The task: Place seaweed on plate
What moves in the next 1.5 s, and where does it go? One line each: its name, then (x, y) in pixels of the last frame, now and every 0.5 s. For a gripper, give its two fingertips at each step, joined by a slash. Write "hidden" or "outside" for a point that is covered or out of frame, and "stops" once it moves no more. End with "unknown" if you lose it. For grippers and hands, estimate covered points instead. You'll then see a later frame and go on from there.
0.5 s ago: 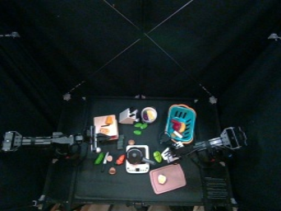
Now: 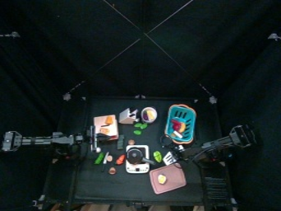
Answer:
white slotted spatula: (172, 156) (179, 172) (178, 170) (176, 168)
right gripper: (176, 155)/(173, 152) (184, 170)/(181, 167) (182, 168)/(179, 165) (181, 166)/(178, 163)

